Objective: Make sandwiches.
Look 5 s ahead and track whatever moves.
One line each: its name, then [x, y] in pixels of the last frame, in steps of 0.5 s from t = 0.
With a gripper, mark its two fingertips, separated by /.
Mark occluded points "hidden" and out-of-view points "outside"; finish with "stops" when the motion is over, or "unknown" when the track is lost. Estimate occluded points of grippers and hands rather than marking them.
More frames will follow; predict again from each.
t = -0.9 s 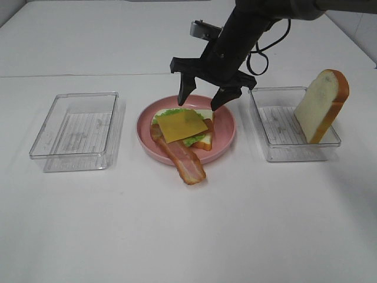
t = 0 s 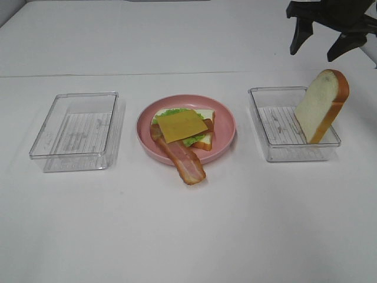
white bread slice: [322, 106] [322, 106] [321, 107] [313, 90] [277, 67] [205, 70] [165, 100] [172, 117] [175, 120] stops
black robot gripper: [292, 54]/[329, 61] [319, 63]/[361, 67] [317, 84]/[350, 80] [312, 75]/[338, 68] [282, 52]/[304, 48] [214, 54]/[234, 57] [175, 85]/[193, 90] [179, 101]/[202, 114] [198, 98]/[234, 117] [252, 87]/[297, 95] [306, 77]/[360, 74]

